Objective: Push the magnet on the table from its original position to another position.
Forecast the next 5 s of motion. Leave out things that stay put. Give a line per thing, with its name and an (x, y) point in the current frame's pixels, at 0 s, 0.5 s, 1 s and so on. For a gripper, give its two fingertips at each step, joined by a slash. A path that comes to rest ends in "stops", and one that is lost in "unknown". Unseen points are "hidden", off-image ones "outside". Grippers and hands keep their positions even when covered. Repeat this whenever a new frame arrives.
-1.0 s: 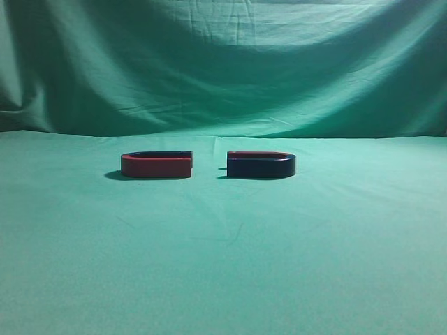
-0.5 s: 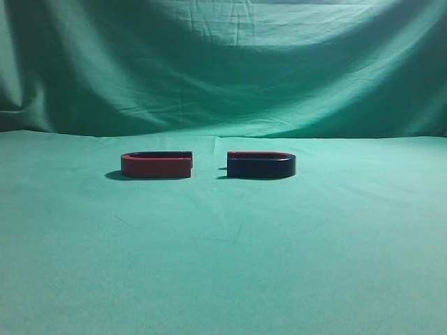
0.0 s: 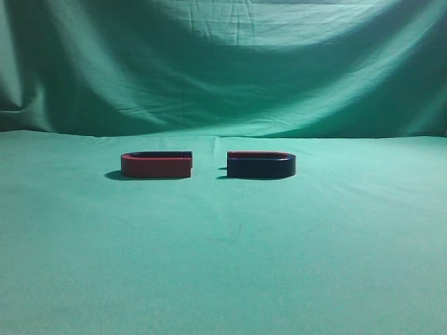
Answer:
dark blue and red horseshoe magnet: (261, 165) (261, 165) (261, 165) (261, 165) (261, 165) (261, 165) (261, 165) (261, 165) (251, 165) (227, 165) (227, 165)
robot's right gripper: outside outside outside outside outside outside (350, 126)/(350, 126) (320, 160)/(320, 160) (291, 165)/(291, 165) (259, 140)/(259, 140) (243, 25)/(243, 25)

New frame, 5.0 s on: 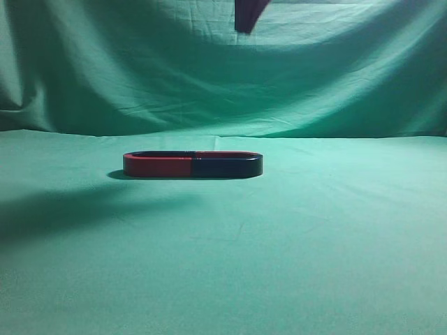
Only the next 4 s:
robot's right gripper: (243, 25)/(243, 25) outside outside stops

